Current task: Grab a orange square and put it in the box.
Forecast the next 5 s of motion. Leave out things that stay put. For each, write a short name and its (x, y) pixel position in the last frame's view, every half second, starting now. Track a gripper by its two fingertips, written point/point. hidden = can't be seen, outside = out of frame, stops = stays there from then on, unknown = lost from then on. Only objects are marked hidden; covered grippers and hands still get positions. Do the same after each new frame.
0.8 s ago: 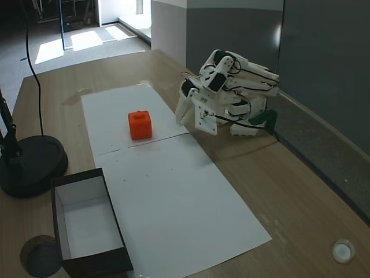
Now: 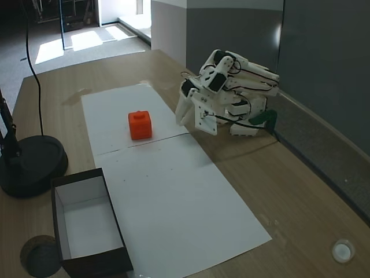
orange block: (140, 125) (140, 125) (140, 125) (140, 125) (140, 125) (141, 125) (114, 128) (83, 137) (73, 163) (83, 177) (78, 199)
white robot gripper: (178, 123)/(182, 125) (155, 82)/(166, 100) (137, 61)/(159, 83) (127, 91)/(153, 101) (124, 116)/(148, 117) (130, 123)/(149, 122) (104, 125)/(127, 123) (74, 130)/(102, 128) (63, 157)/(91, 155) (72, 174)/(101, 171) (63, 171)/(95, 177)

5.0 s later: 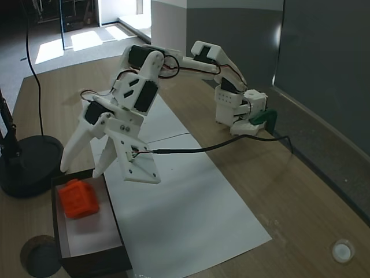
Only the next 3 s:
orange block: (78, 199) (86, 200) stops
white robot gripper: (63, 171)/(95, 177) (75, 66)/(79, 70) outside outside outside outside (168, 116)/(172, 118)

